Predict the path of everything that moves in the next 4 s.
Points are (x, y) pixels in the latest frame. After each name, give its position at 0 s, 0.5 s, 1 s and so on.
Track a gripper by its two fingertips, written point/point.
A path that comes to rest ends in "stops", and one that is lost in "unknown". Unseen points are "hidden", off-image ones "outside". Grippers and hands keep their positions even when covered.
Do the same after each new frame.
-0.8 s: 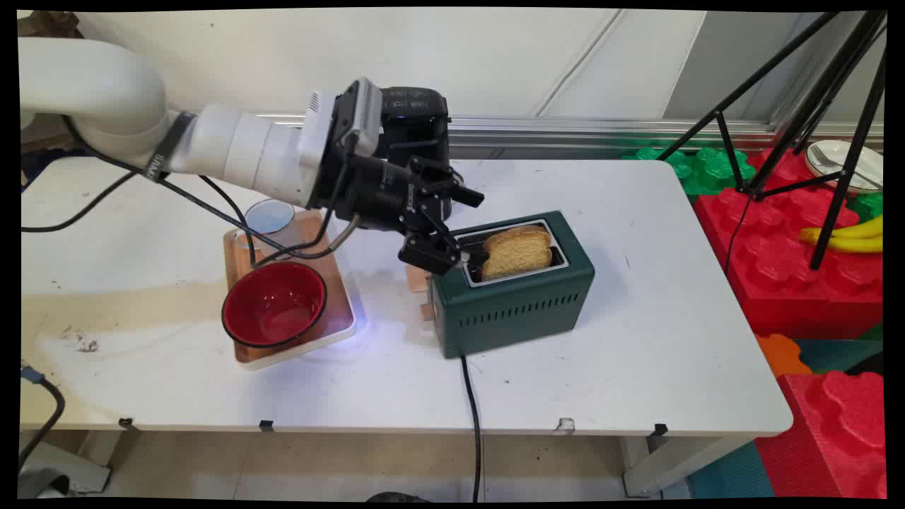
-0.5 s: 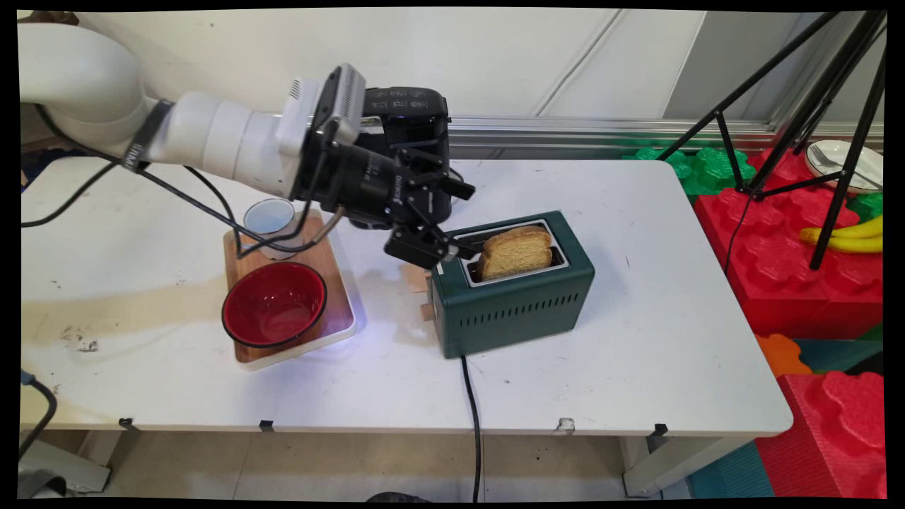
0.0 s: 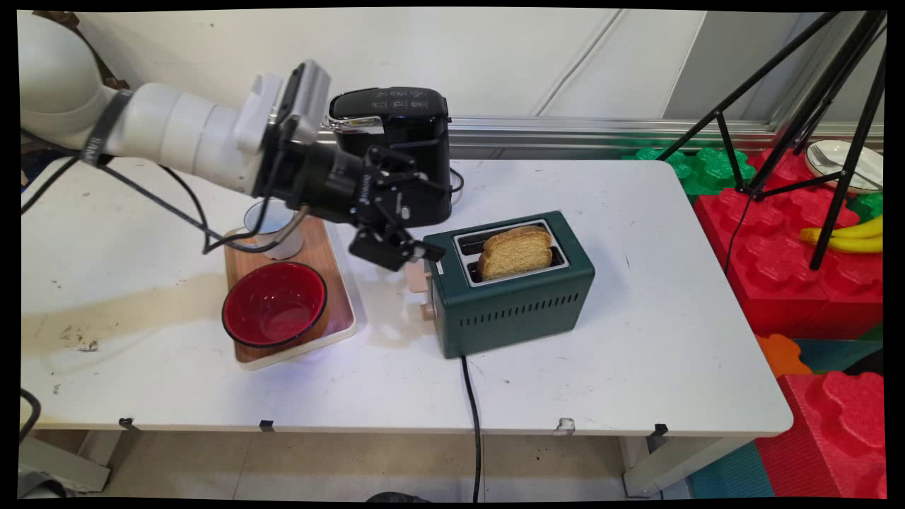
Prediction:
black robot gripper: (443, 255)/(448, 192) (407, 262)/(411, 200) (393, 263)/(396, 216) (381, 263)/(383, 232) (392, 263)/(394, 252) (406, 267)/(407, 261) (415, 271)/(417, 266) (419, 277)/(420, 271) (420, 283)/(421, 277)

